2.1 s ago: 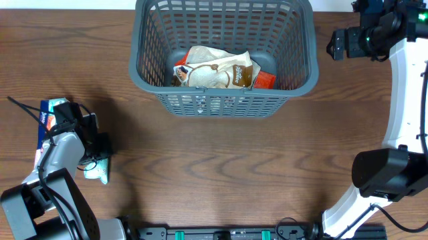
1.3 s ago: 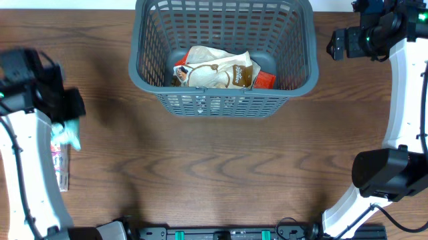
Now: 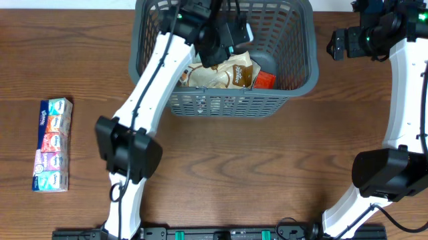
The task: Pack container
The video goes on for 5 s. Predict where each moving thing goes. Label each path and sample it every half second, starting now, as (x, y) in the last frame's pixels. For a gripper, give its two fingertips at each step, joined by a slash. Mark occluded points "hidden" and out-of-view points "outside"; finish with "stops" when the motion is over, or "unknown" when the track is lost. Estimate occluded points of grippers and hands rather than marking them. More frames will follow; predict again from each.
multicolored Kleenex tissue multipack: (52, 145) (52, 145) (52, 145) (52, 145) (52, 145) (52, 145) (53, 144) (58, 141) (62, 119) (83, 42) (159, 35)
left gripper: (217, 63)/(211, 51) (223, 72)/(211, 47) (134, 85)/(121, 59) (45, 97)/(30, 72) (47, 120)/(27, 109) (60, 137)/(33, 139) (68, 139)/(40, 141) (67, 141)/(46, 144) (71, 119)/(48, 124) (94, 45)/(68, 45) (161, 44)/(144, 30)

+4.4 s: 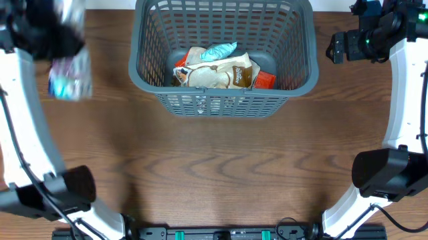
multicolored Kleenex tissue multipack: (68, 44) (144, 36) (219, 29) (219, 39) (219, 50) (219, 60) stops
left gripper: (80, 45)/(52, 48) (148, 44)/(129, 33) (215, 43)/(206, 19) (177, 48)/(172, 20) (139, 53)/(138, 20) (100, 59)/(104, 21) (114, 93)/(84, 71) (127, 122)/(69, 112) (131, 130)/(74, 124) (132, 133)/(76, 129) (132, 133)/(76, 129)
right gripper: (333, 62)/(334, 35) (333, 63)/(334, 36) (333, 63)/(334, 36) (336, 52)/(336, 25) (338, 41)/(339, 15) (341, 30)/(341, 4) (320, 79)/(321, 51) (302, 121)/(304, 92) (298, 141)/(298, 113) (300, 141)/(311, 122) (305, 129)/(337, 122)

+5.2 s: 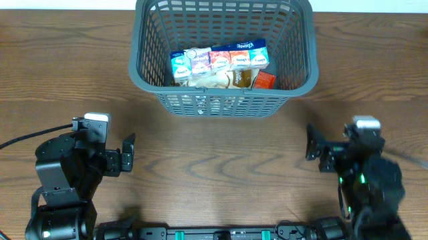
left gripper: (132, 133)/(76, 129) (133, 133)/(76, 129) (133, 133)/(76, 129) (133, 133)/(76, 129) (133, 134)/(76, 129) (133, 135)/(77, 130) (136, 135)/(84, 132) (140, 135)/(92, 135) (141, 136)/(96, 137) stops
right gripper: (309, 125)/(350, 124) (303, 129)/(347, 130) (298, 133)/(344, 134) stops

